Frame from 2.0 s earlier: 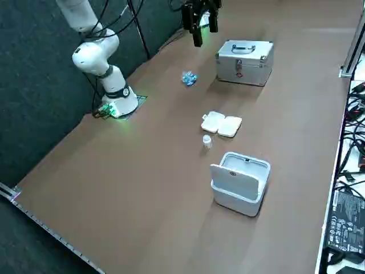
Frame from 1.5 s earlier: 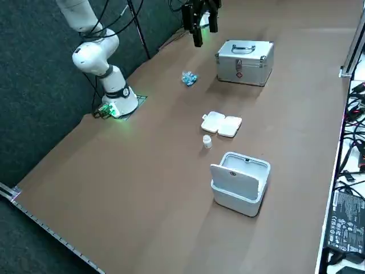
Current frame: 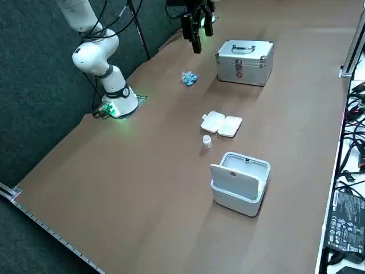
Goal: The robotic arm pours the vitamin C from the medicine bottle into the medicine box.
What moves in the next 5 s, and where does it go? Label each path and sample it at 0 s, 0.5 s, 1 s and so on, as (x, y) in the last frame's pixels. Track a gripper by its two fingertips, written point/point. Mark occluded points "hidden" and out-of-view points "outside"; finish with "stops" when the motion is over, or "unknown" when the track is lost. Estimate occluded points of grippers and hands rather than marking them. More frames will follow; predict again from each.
black two-finger gripper: (197, 53)/(209, 35) (203, 64)/(207, 47) (208, 75)/(205, 59) (215, 88)/(206, 72) (221, 100)/(209, 86) (222, 111)/(209, 98) (221, 120)/(206, 108) (219, 130)/(204, 118) (217, 135)/(202, 123) (216, 138)/(201, 126) (215, 140)/(200, 128)

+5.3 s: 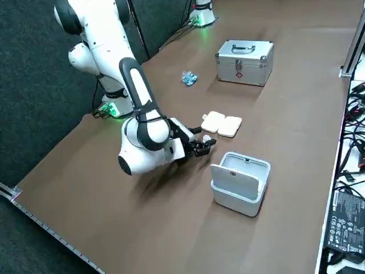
black two-finger gripper: (215, 142)/(200, 130) (217, 142)/(202, 131) (218, 143)/(204, 131) (218, 142)/(204, 131) (216, 144)/(203, 133) (215, 145)/(203, 134) (215, 144)/(204, 135) (215, 143)/(205, 135) (216, 142)/(206, 135) (216, 141)/(207, 134) (218, 140)/(209, 133)

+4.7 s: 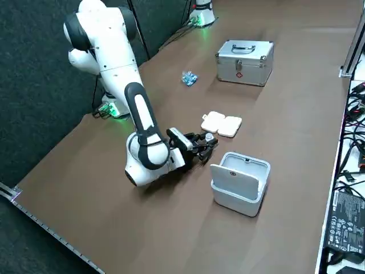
small white medicine bottle: (210, 139) (213, 137) (216, 135) (219, 134) (224, 131) (228, 128) (233, 126) (229, 125) (228, 124) (227, 122) (226, 121)
black two-finger gripper: (216, 141)/(207, 134) (219, 140)/(210, 133) (223, 138)/(213, 131) (226, 137)/(216, 130) (231, 135)/(220, 128) (235, 132)/(225, 126) (240, 130)/(230, 124) (236, 129)/(226, 124) (234, 128)/(223, 123) (234, 127)/(222, 123) (233, 125)/(222, 122)

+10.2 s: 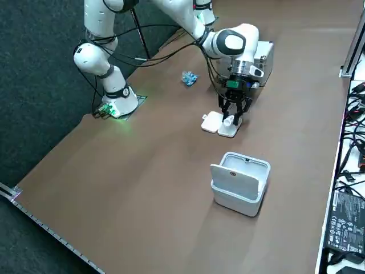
small white medicine bottle: (229, 120) (229, 111) (228, 105) (224, 104) (218, 110) (212, 117) (209, 121) (206, 126) (203, 133) (200, 139) (198, 141)
black two-finger gripper: (236, 124)/(225, 121) (236, 115)/(225, 111) (235, 109)/(224, 104) (231, 108)/(220, 103) (226, 112)/(215, 106) (221, 117)/(210, 112) (217, 124)/(206, 118) (213, 130)/(202, 124) (210, 136)/(200, 129) (207, 141)/(197, 133) (206, 143)/(196, 134)

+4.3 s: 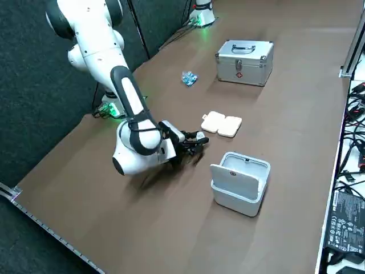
black two-finger gripper: (208, 140)/(198, 133) (206, 142)/(196, 134) (205, 144)/(195, 135) (202, 147)/(191, 136) (199, 150)/(187, 137) (200, 145)/(187, 132) (202, 137)/(189, 124) (204, 128)/(191, 116) (202, 111)/(196, 96) (200, 91)/(202, 74) (199, 82)/(205, 63)

